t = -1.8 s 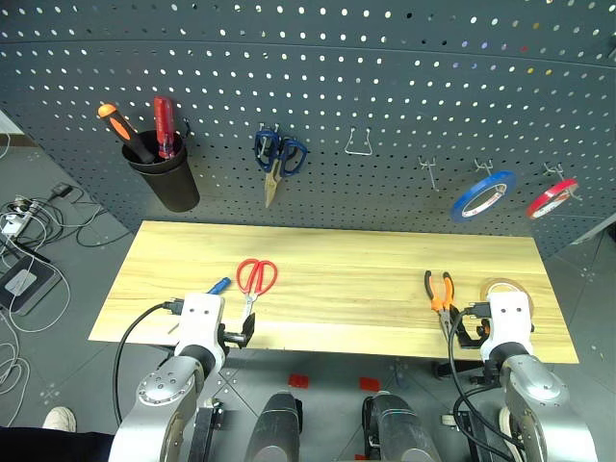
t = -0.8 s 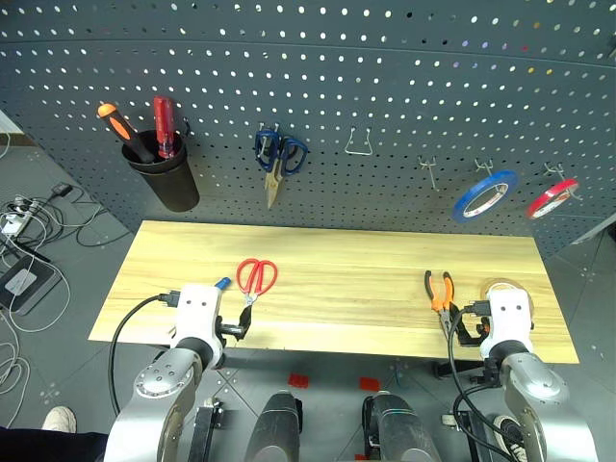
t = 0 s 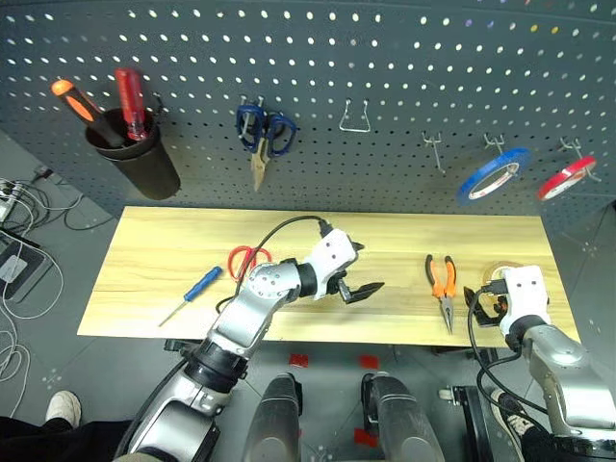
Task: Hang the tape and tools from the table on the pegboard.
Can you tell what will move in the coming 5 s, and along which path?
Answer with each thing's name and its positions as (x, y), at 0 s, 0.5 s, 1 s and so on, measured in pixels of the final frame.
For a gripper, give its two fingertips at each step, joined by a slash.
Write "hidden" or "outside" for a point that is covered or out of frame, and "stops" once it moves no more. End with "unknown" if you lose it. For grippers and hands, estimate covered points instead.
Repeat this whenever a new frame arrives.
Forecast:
yellow tape roll: (508, 286) (513, 275) (515, 273) (517, 271) (502, 255) (467, 226) (429, 192) (431, 177) (430, 184) stops
orange-handled pliers: (443, 287) (445, 275) (444, 273) (444, 270) (442, 274) (439, 281) (439, 292) (441, 299) stops
red-handled scissors: (246, 274) (240, 267) (237, 265) (235, 264) (236, 268) (239, 276) (245, 284) (251, 287) stops
blue screwdriver: (195, 292) (186, 285) (183, 284) (181, 283) (184, 287) (188, 295) (195, 300) (202, 300) stops
left gripper: (365, 246)/(385, 283) (414, 239)/(427, 281) (426, 233)/(439, 277) (438, 228)/(450, 272) (412, 227)/(428, 272) (380, 218)/(404, 259) (363, 199)/(395, 234) (368, 192)/(402, 228) (370, 190)/(403, 226) stops
right gripper: (465, 288)/(529, 291) (469, 264)/(526, 269) (478, 267)/(518, 270) (487, 270)/(510, 270) (467, 263)/(482, 259) (429, 246)/(440, 239) (395, 218)/(406, 209) (398, 201)/(409, 193) (398, 207)/(409, 198) (397, 211)/(409, 202) (391, 242)/(427, 215)

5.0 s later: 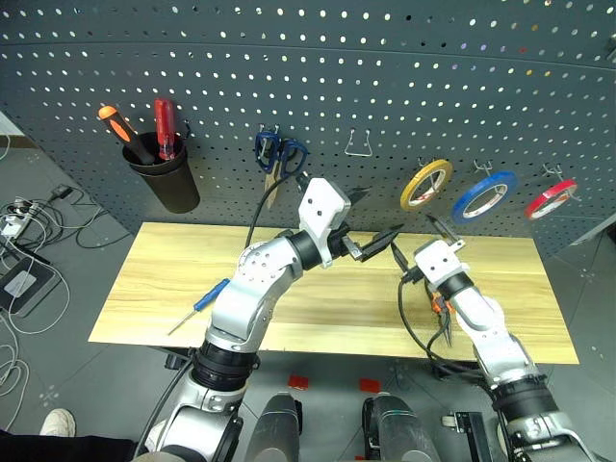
yellow tape roll: (426, 185) (426, 179) (427, 162) (428, 151) (428, 152) (425, 158) (433, 174) (441, 184) (440, 186) stops
orange-handled pliers: (441, 302) (440, 296) (442, 286) (444, 279) (440, 280) (398, 253) (371, 164) (370, 91) (377, 82) (381, 84) (381, 117)
red-handled scissors: (254, 289) (252, 286) (245, 276) (241, 270) (240, 271) (242, 273) (254, 280) (263, 283) stops
blue screwdriver: (204, 302) (203, 299) (195, 293) (190, 289) (189, 289) (191, 291) (203, 293) hidden hidden (212, 294) (212, 294)
left gripper: (372, 188)/(404, 224) (347, 255)/(373, 289) (359, 262)/(384, 299) (367, 266)/(390, 304) (367, 260)/(391, 298) (338, 241)/(367, 276) (298, 210)/(338, 236) (289, 173)/(338, 189) (298, 164)/(350, 176) (304, 158)/(359, 166) (301, 163)/(356, 172)
right gripper: (391, 242)/(427, 215) (411, 291)/(462, 280) (422, 277)/(468, 271) (432, 266)/(469, 264) (430, 261)/(455, 259) (384, 243)/(414, 233) (352, 164)/(393, 147) (346, 91)/(394, 68) (353, 83)/(404, 60) (359, 84)/(409, 64) (358, 103)/(408, 89)

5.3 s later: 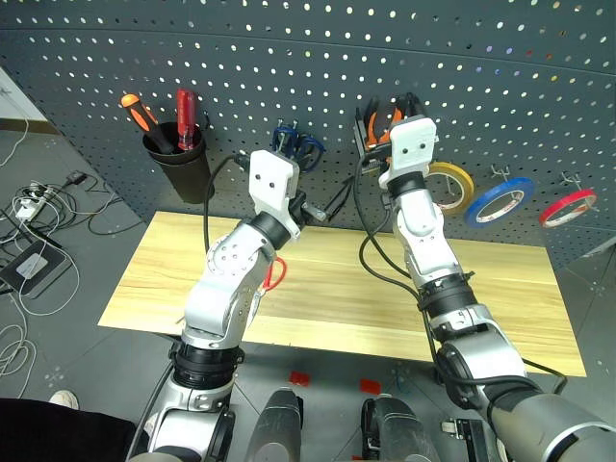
yellow tape roll: (444, 189) (442, 190) (427, 172) (444, 147) (449, 136) (458, 131) (460, 131) (458, 133) (453, 146) (447, 164) (443, 173)
orange-handled pliers: (382, 132) (382, 135) (366, 117) (374, 81) (376, 63) (378, 56) (380, 55) (381, 58) (382, 75) (383, 99) (383, 115)
red-handled scissors: (264, 283) (264, 283) (252, 277) (246, 262) (243, 256) (240, 254) (244, 251) (265, 250) (274, 241) (271, 232) (271, 236)
blue screwdriver: (212, 294) (212, 294) (198, 292) (190, 280) (185, 275) (183, 273) (184, 273) (187, 272) (191, 274) (197, 282) (203, 285)
left gripper: (299, 167)/(353, 176) (298, 198)/(342, 215) (234, 269)/(286, 272) (209, 276)/(258, 280) (210, 271)/(259, 274) (226, 268)/(242, 268) (236, 265)/(243, 264) (256, 263)/(263, 262) (263, 253)/(270, 253) (258, 246)/(268, 248) (260, 251)/(269, 253)
right gripper: (357, 109)/(411, 93) (365, 161)/(410, 135) (345, 295)/(367, 253) (322, 302)/(341, 258) (321, 294)/(340, 251) (320, 288)/(340, 246) (322, 280)/(343, 241) (329, 266)/(351, 229) (340, 256)/(366, 221) (357, 245)/(387, 212) (363, 233)/(398, 204)

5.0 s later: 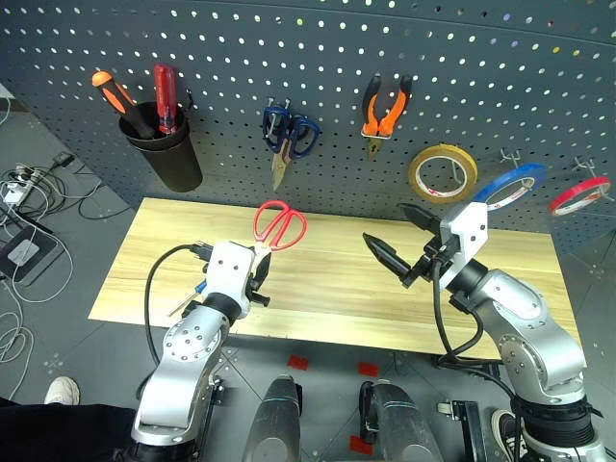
yellow tape roll: (443, 173) (443, 173) (451, 162) (458, 153) (458, 152) (459, 150) stops
orange-handled pliers: (383, 115) (383, 113) (388, 97) (391, 85) (392, 82) (393, 79) (393, 77) stops
red-handled scissors: (271, 236) (269, 253) (271, 267) (269, 277) (266, 274) (264, 270) (262, 267) (264, 267) stops
blue screwdriver: (203, 285) (203, 285) (202, 277) (202, 269) (200, 270) stops
left gripper: (260, 251)/(269, 253) (259, 265)/(268, 266) (262, 277)/(269, 278) (257, 292)/(267, 294) (246, 286)/(267, 290) (242, 280)/(261, 284) (240, 276)/(257, 280) (240, 277)/(259, 285) (239, 276)/(262, 287) (246, 279)/(268, 287) (249, 284)/(270, 291)
right gripper: (363, 233)/(398, 204) (356, 280)/(379, 243) (345, 308)/(359, 263) (343, 308)/(359, 264) (340, 306)/(356, 262) (339, 303)/(355, 260) (338, 300)/(355, 258) (338, 298)/(356, 256) stops

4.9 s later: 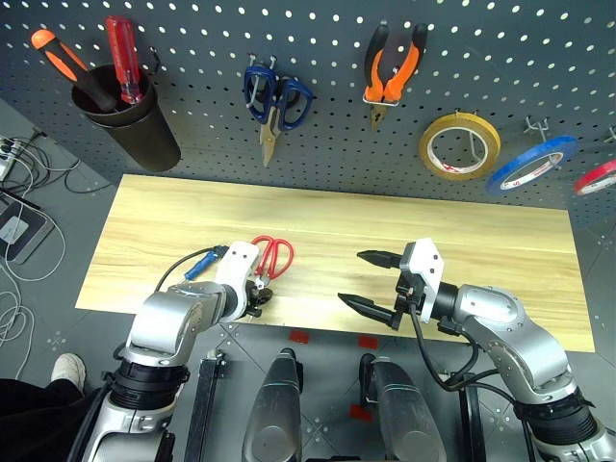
yellow tape roll: (459, 146) (457, 145) (457, 145) (456, 145) (456, 145) (449, 158) (434, 178) (430, 188) stops
orange-handled pliers: (390, 74) (388, 74) (388, 74) (387, 74) (386, 74) (382, 92) (371, 122) (368, 136) stops
red-handled scissors: (269, 268) (268, 268) (268, 268) (271, 265) (272, 263) (272, 245) (278, 206) (261, 180) (262, 171) (265, 169) (269, 167)
blue screwdriver: (196, 269) (195, 269) (195, 269) (195, 269) (195, 269) (197, 280) hidden (208, 300) stops
left gripper: (250, 285)/(271, 293) (244, 278)/(265, 287) (252, 284)/(269, 290) (259, 282)/(266, 285) (260, 279)/(267, 282) (261, 262)/(268, 264) (265, 224)/(273, 228) (251, 200)/(260, 203) (254, 192)/(262, 194) (257, 191)/(266, 193) (260, 190)/(269, 193)
right gripper: (337, 294)/(356, 254) (337, 292)/(357, 253) (338, 292)/(357, 253) (341, 287)/(361, 249) (346, 283)/(367, 246) (360, 255)/(390, 223) (372, 228)/(407, 199) (377, 218)/(412, 189) (377, 218)/(412, 190) stops

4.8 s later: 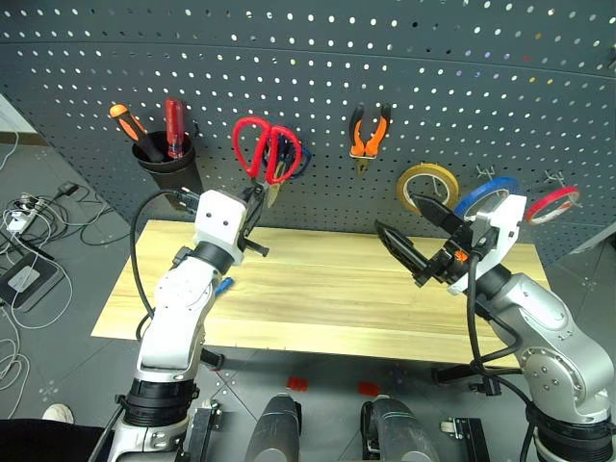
yellow tape roll: (427, 190) (426, 190) (425, 190) (423, 189) (434, 166) (446, 143) (450, 134) (450, 132) (454, 138) (455, 161) (450, 179)
orange-handled pliers: (368, 138) (367, 138) (366, 138) (364, 138) (369, 105) (375, 73) (375, 61) (373, 58) (381, 64) (391, 92) (392, 117)
red-handled scissors: (262, 162) (279, 176) (276, 185) (275, 173) (265, 147) (254, 121) (250, 110) (246, 108) (257, 111) (281, 132) (293, 151)
blue screwdriver: (208, 300) hidden hidden hidden hidden (188, 276) (189, 277) (194, 283) (196, 286) hidden (139, 35)
left gripper: (254, 185)/(264, 188) (269, 197)/(278, 200) (264, 203)/(276, 207) (228, 236)/(280, 240) (208, 244)/(257, 250) (189, 252)/(234, 260) (190, 256)/(226, 264) (200, 260)/(221, 267) (206, 243)/(219, 249) (168, 124)/(189, 129) (125, 3)/(154, 9)
right gripper: (374, 221)/(410, 193) (375, 221)/(411, 194) (378, 229)/(414, 202) (377, 235)/(414, 208) (345, 248)/(377, 219) (313, 260)/(340, 231) (307, 259)/(335, 231) (310, 255)/(337, 227) (321, 252)/(346, 223) (325, 210)/(354, 182) (319, 156)/(353, 132)

